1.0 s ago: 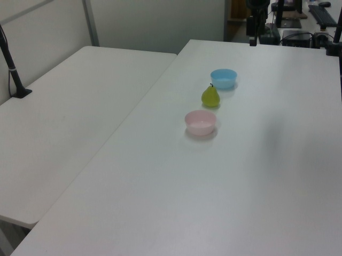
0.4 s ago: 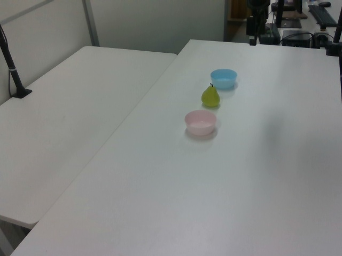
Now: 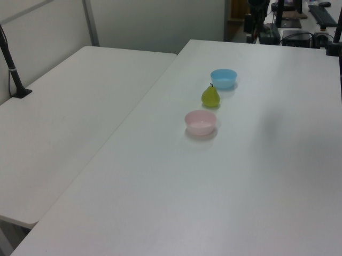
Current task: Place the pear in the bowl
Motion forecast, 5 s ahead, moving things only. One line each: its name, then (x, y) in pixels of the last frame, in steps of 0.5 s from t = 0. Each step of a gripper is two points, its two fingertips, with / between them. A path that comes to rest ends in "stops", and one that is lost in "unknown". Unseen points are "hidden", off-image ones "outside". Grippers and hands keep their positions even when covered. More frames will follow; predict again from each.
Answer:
green pear: (211, 97) (211, 97) (211, 97) (210, 97) (209, 97) (206, 91) (208, 89) (205, 103) (202, 116) (206, 119) (204, 119)
gripper: (259, 32)/(250, 42) (257, 40)/(247, 50) (242, 51)/(235, 62) (223, 84)/(217, 96) (216, 92)/(210, 104) (211, 90)/(206, 100) (214, 87)/(208, 97) (211, 101)/(204, 112) (207, 112)/(201, 124) (206, 112)/(198, 125) (208, 100)/(198, 113)

